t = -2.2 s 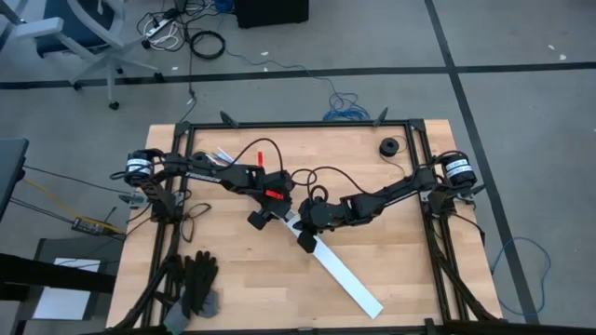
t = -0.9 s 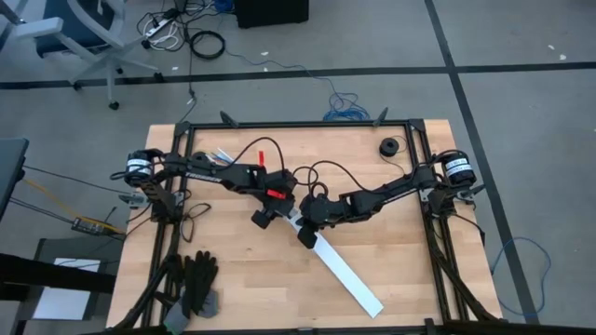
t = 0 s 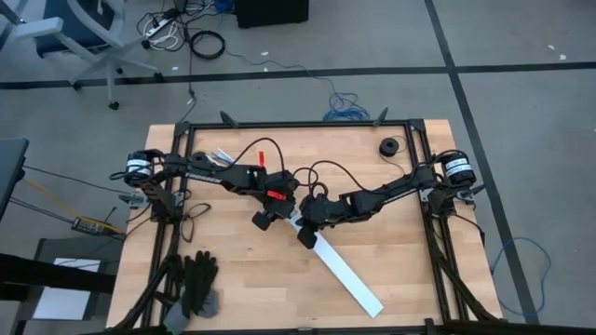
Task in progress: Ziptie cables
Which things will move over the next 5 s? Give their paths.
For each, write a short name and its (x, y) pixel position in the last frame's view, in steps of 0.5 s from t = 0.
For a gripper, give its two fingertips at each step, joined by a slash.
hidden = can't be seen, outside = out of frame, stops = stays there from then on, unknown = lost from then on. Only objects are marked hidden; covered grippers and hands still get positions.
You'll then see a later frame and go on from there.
robot's left gripper: (293, 206)/(285, 217) (293, 207)/(285, 218) (293, 204)/(286, 214) (285, 207)/(279, 218) (269, 209)/(265, 222) (264, 219)/(261, 233) (271, 206)/(266, 217) (272, 190)/(268, 200) (278, 186)/(272, 200) (281, 183)/(277, 199) (274, 190)/(268, 204)
robot's right gripper: (296, 223)/(296, 223) (295, 223)/(295, 223) (296, 223)/(296, 223) (307, 216)/(307, 216) (322, 224)/(322, 224) (331, 238)/(331, 238) (329, 224)/(329, 224) (322, 222)/(322, 222) (309, 219)/(309, 219) stops

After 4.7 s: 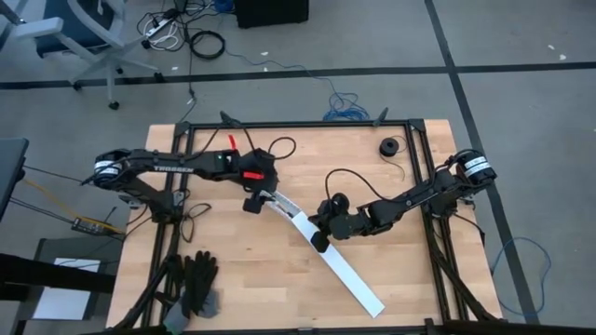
robot's left gripper: (279, 182)/(274, 198) (277, 189)/(271, 204) (283, 195)/(275, 208) (289, 199)/(281, 211) (292, 203)/(283, 215) (294, 205)/(286, 216) stops

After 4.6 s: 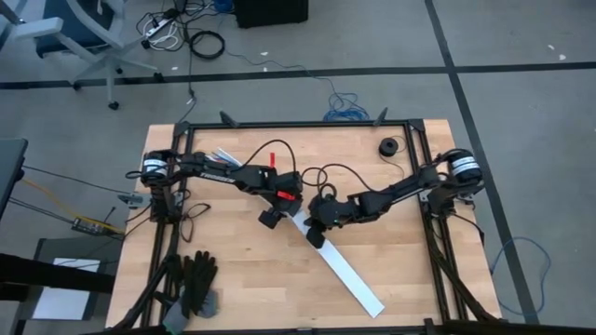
robot's right gripper: (305, 223)/(305, 223) (303, 220)/(303, 220) (302, 214)/(303, 214) (303, 226)/(307, 218) (306, 237)/(313, 220) (308, 236)/(319, 225) (321, 234)/(335, 220) (315, 237)/(328, 222) (314, 239)/(326, 224) (311, 248)/(322, 233) (313, 257)/(325, 243)

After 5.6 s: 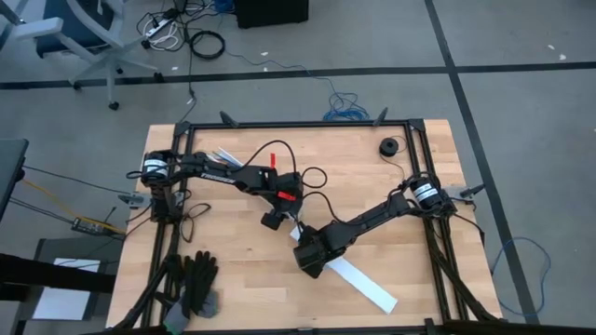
white duct cover strip: (344, 267) (359, 244) (368, 236) stops
robot's left gripper: (295, 203)/(289, 216) (294, 206)/(288, 219) (298, 205)/(292, 218) (303, 201)/(296, 218) (301, 205)/(297, 225) (307, 220)/(303, 242) (306, 227)/(305, 249) (295, 215)/(297, 237) stops
robot's right gripper: (320, 252)/(327, 242) (325, 241)/(328, 237) (326, 235)/(326, 234) (330, 238)/(331, 237) (364, 230)/(364, 230) (375, 229)/(375, 229) (377, 230)/(377, 230) (376, 230)/(376, 230) (375, 228)/(378, 226) (360, 231)/(374, 222) (357, 235)/(375, 223)

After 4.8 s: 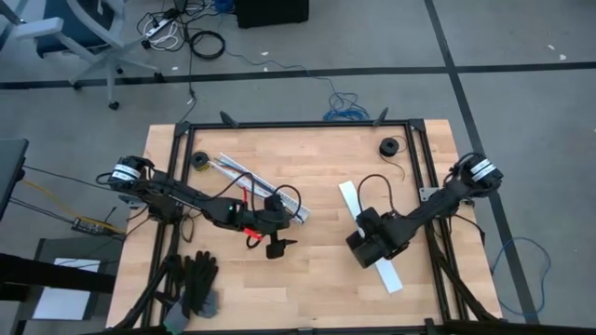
robot's right gripper: (357, 232)/(374, 221) (358, 234)/(372, 225) (360, 233)/(369, 227) (362, 232)/(366, 229) (356, 233)/(362, 228) (357, 236)/(372, 223) (361, 243)/(374, 232) (364, 241)/(372, 234) (364, 239)/(372, 232) (361, 242)/(369, 234) (355, 243)/(363, 235)

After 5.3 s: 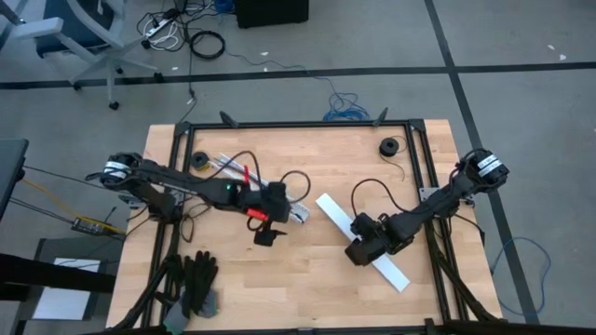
white duct cover strip: (362, 241) (360, 244) (360, 243) (359, 243) (359, 243) (349, 250) (343, 255) (343, 255) (343, 255) (343, 255) (339, 258)
robot's left gripper: (291, 210)/(286, 232) (300, 208)/(290, 227) (309, 204)/(299, 222) (320, 197)/(313, 217) (324, 196)/(319, 217) (324, 189)/(321, 210) (318, 192)/(313, 213) (302, 211)/(294, 229) stops
robot's right gripper: (354, 243)/(362, 235) (353, 245)/(361, 237) (352, 244)/(360, 236) (351, 245)/(359, 237) (351, 244)/(358, 236) (351, 244)/(358, 237) (348, 244)/(353, 238) (346, 243)/(351, 237) (341, 243)/(346, 238) (333, 235)/(339, 229) (322, 249)/(332, 241)

